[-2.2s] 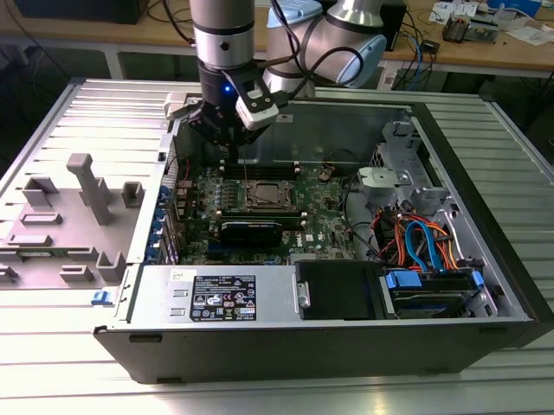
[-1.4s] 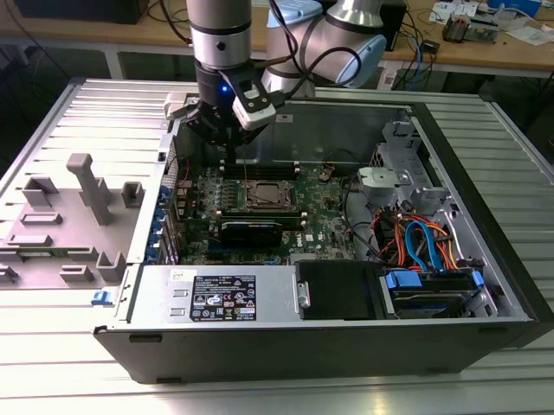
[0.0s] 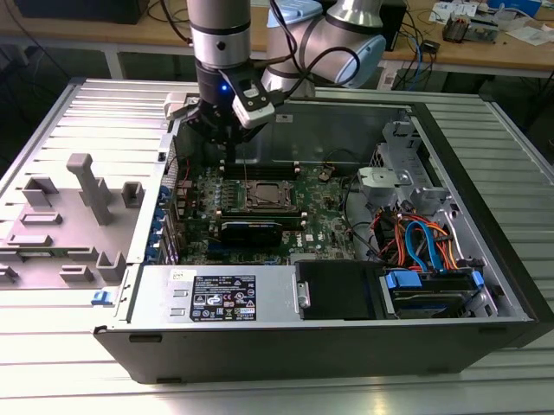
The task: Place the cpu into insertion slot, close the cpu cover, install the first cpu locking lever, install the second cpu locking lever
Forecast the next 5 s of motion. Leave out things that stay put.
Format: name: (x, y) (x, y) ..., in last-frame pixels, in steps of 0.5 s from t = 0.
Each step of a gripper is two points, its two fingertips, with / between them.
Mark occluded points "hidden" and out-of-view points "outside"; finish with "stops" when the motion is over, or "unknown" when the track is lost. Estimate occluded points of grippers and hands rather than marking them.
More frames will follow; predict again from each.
thin metal CPU locking lever: (245, 164) (245, 164) (245, 164) (248, 165) (252, 167) (256, 169) (261, 171) stops
gripper: (231, 160)/(231, 160) (234, 159)/(233, 159) (236, 158)/(236, 158) (240, 156)/(240, 156) (245, 156)/(244, 156) (248, 156)/(247, 156) (248, 156)/(247, 156) stops

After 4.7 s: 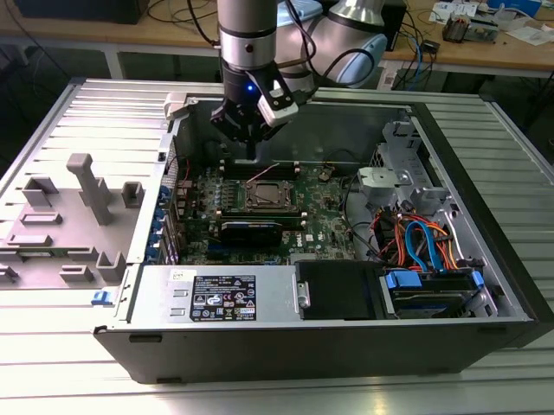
gripper: (250, 157)/(250, 157) (252, 159)/(252, 159) (254, 161)/(253, 161) (268, 169)/(267, 169) (269, 169)/(269, 169) (271, 170)/(271, 170) (273, 171)/(273, 171) (274, 172)/(273, 172) stops

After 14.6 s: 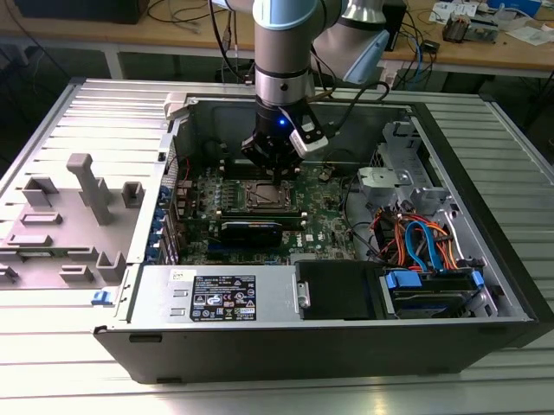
gripper: (276, 183)/(276, 183) (276, 183)/(276, 183) (276, 185)/(276, 185) (277, 183)/(277, 183) (277, 185)/(276, 185) (277, 189)/(276, 189) (277, 185)/(277, 185) (272, 186)/(272, 186) (269, 188)/(269, 188) (270, 192)/(269, 192) (270, 195)/(270, 195)

